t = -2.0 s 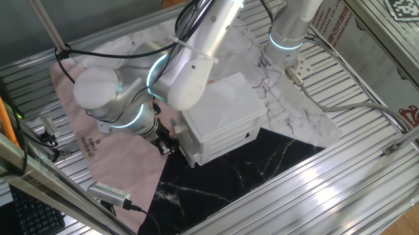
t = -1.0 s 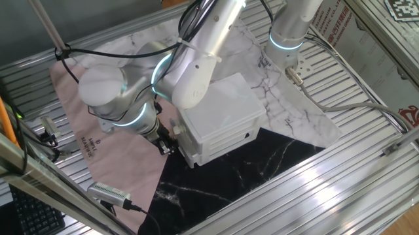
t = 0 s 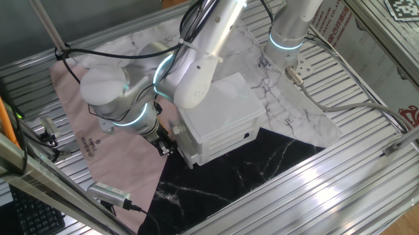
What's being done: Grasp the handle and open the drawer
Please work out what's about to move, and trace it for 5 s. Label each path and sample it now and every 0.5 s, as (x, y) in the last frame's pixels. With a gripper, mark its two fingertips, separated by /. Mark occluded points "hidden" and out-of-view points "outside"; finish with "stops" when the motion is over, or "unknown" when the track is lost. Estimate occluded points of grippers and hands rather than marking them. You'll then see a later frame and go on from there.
gripper: (170, 150)/(168, 145) (169, 151)/(167, 146) (169, 151)/(167, 146) (168, 152)/(165, 147) (167, 152)/(164, 148) (166, 153)/(164, 148) (165, 152)/(163, 148) (165, 153)/(162, 148) stops

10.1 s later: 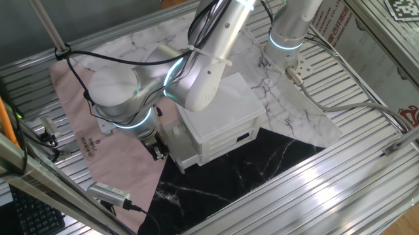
white plastic drawer with black knob: (200, 136) (199, 136) (197, 137) (195, 138) (191, 140) (188, 142) (184, 143) (181, 145) stops
gripper: (162, 155)/(159, 150) (162, 154)/(159, 150) (159, 155)/(157, 150) (157, 156)/(155, 151) (154, 158)/(152, 153) (150, 159)/(148, 154) (146, 160)/(144, 156) (143, 162)/(141, 157) (141, 163)/(139, 158) stops

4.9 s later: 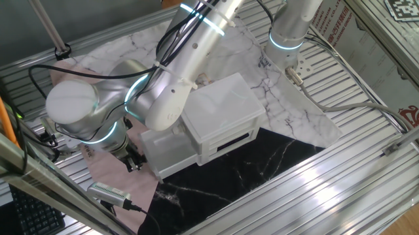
gripper: (140, 164)/(137, 159) (140, 164)/(137, 159) (140, 164)/(137, 159) (141, 166)/(136, 157) (142, 169)/(134, 154) (146, 163)/(138, 149) (156, 154)/(150, 142) (163, 149)/(157, 139) (167, 147)/(161, 138) stops

